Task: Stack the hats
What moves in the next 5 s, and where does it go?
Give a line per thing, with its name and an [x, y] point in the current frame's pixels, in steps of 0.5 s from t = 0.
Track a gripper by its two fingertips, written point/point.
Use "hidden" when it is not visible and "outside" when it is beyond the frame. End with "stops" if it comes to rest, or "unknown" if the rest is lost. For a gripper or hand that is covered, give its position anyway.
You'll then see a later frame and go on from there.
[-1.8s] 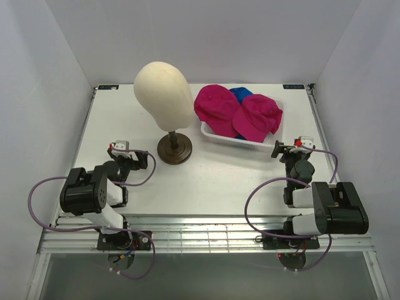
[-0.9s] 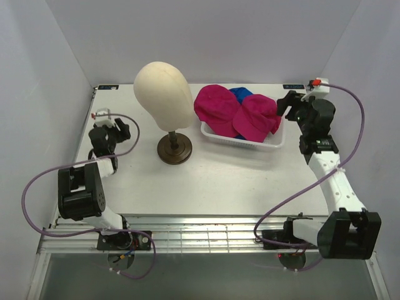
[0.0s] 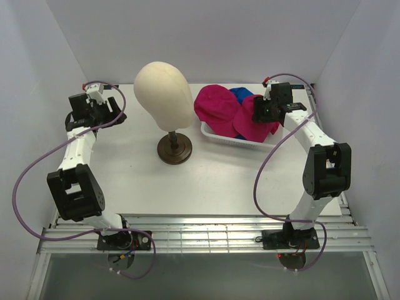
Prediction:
pink cap: [258, 117] [257, 116] [266, 86] [246, 51] [206, 63] [165, 76] [158, 80] [159, 83] [159, 84] [161, 85] [163, 87]
robot's left gripper: [111, 119]/[125, 116] [113, 118]/[127, 115] [115, 98]/[127, 97] [119, 97]/[129, 96] [118, 95]/[128, 95] [114, 94]/[122, 94] [106, 90]/[116, 91] [112, 71]/[123, 71] [123, 69]/[129, 69] [127, 76]/[130, 77] [131, 77]/[131, 77]
robot's right gripper: [252, 119]/[265, 118] [258, 115]/[258, 115] [273, 85]/[273, 85] [255, 50]/[255, 50] [177, 47]/[177, 47] [163, 76]/[163, 76] [171, 87]/[171, 87] [169, 88]/[169, 86] [170, 89]/[170, 86] [171, 92]/[174, 77] [170, 95]/[177, 74]

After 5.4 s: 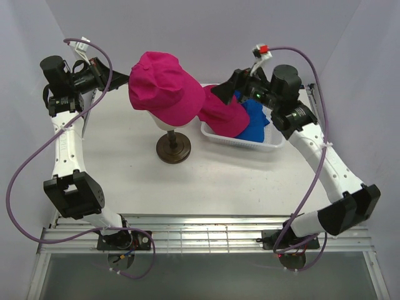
pink cap: [164, 89] [164, 89] [163, 89] [163, 91] [163, 93] [162, 94] [162, 94] [162, 94] [161, 91] [158, 83] [162, 84]
robot's left gripper: [130, 77]/[130, 77] [130, 77]/[130, 77] [130, 77]/[130, 77] [126, 66]/[126, 66] [128, 76]/[128, 76] [129, 78]/[129, 78] [127, 75]/[127, 75] [128, 74]/[128, 74] [129, 74]/[129, 74] [127, 68]/[127, 68] [131, 77]/[131, 77]
robot's right gripper: [210, 89]/[224, 83] [205, 99]/[213, 101] [199, 97]/[202, 100] [197, 90]/[197, 90] [202, 92]/[202, 92] [216, 90]/[228, 85] [202, 125]/[207, 112] [196, 113]/[197, 109] [190, 107]/[190, 106] [188, 88]/[188, 88] [193, 86]/[193, 86]

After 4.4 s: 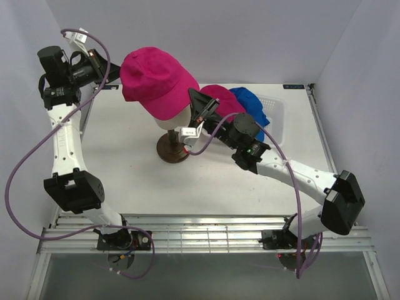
pink cap: [157, 82] [161, 84] [165, 85] [166, 89] [167, 91] stops
pink cap: [221, 111] [221, 111] [221, 111] [221, 111] [221, 111] [221, 111] [221, 111] [221, 111] [221, 111] [229, 102] [226, 82]
robot's left gripper: [127, 70]/[127, 70] [131, 74]/[131, 74] [134, 80]/[134, 80] [129, 81]/[134, 80] [125, 81]/[131, 81] [125, 82]/[131, 81] [120, 83]/[127, 82] [117, 83]/[126, 82] [117, 83]/[125, 82] [118, 84]/[126, 82] [115, 74]/[124, 74]
robot's right gripper: [188, 89]/[188, 89] [193, 86]/[193, 86] [197, 91]/[197, 91] [199, 96]/[199, 96] [200, 99]/[200, 99] [198, 116]/[203, 96] [221, 125]/[234, 103] [229, 102]/[245, 97] [226, 99]/[238, 98] [233, 99]/[233, 99] [256, 61]/[256, 61]

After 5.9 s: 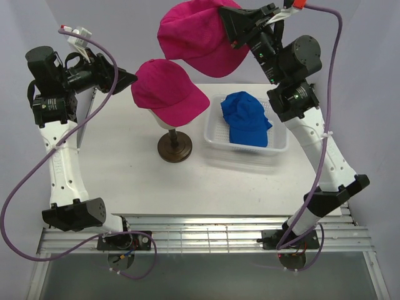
pink cap: [204, 37] [165, 44] [158, 62] [161, 72] [163, 78] [164, 81] stops
robot's left gripper: [126, 70]/[136, 76] [123, 70]/[134, 75] [123, 74]/[135, 80] [119, 71]/[134, 77] [123, 75]/[137, 81] [127, 76]/[139, 81] [105, 66]/[119, 73] [111, 79]/[120, 85] [121, 69]/[128, 80] [128, 69]/[134, 81] [132, 75]/[132, 76]
robot's right gripper: [219, 7]/[219, 7] [165, 21]/[165, 21] [170, 34]/[170, 34] [175, 62]/[175, 62] [180, 64]/[180, 64] [183, 67]/[189, 68] [178, 65]/[193, 64] [185, 73]/[202, 68] [191, 85]/[207, 76] [192, 88]/[209, 78] [192, 98]/[208, 87]

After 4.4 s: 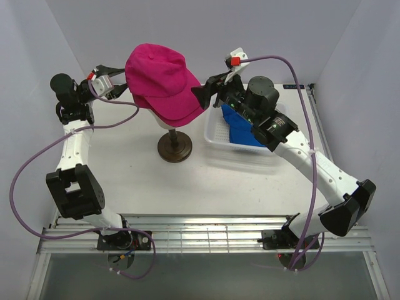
pink cap: [164, 81] [164, 81] [165, 83] [165, 84] [165, 84] [165, 83] [166, 83] [166, 82] [168, 84] [166, 86] [168, 89]
robot's left gripper: [128, 69]/[134, 81] [131, 74]/[132, 76] [133, 78]/[133, 79] [133, 80]/[133, 81] [133, 80]/[133, 81] [133, 80]/[133, 81] [133, 80]/[133, 81] [133, 80]/[133, 81] [133, 84]/[134, 84] [128, 81]/[128, 82] [131, 91]/[131, 92]
robot's right gripper: [192, 88]/[209, 78] [192, 96]/[208, 86] [180, 100]/[196, 82] [154, 119]/[163, 104] [157, 116]/[163, 105] [162, 109]/[165, 101] [169, 110]/[172, 102] [175, 109]/[177, 104] [178, 105]/[178, 105] [179, 112]/[179, 112] [180, 116]/[180, 116]

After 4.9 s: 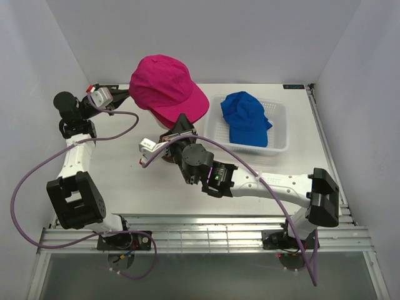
robot's right gripper: [180, 115]/[180, 115] [181, 118]/[181, 118] [181, 119]/[181, 119] [166, 148]/[169, 127] [202, 88]/[216, 74] [219, 118]/[226, 109] [211, 121]/[216, 110] [206, 118]/[210, 108] [202, 116]/[204, 108] [200, 112]/[200, 112] [195, 115]/[196, 114]

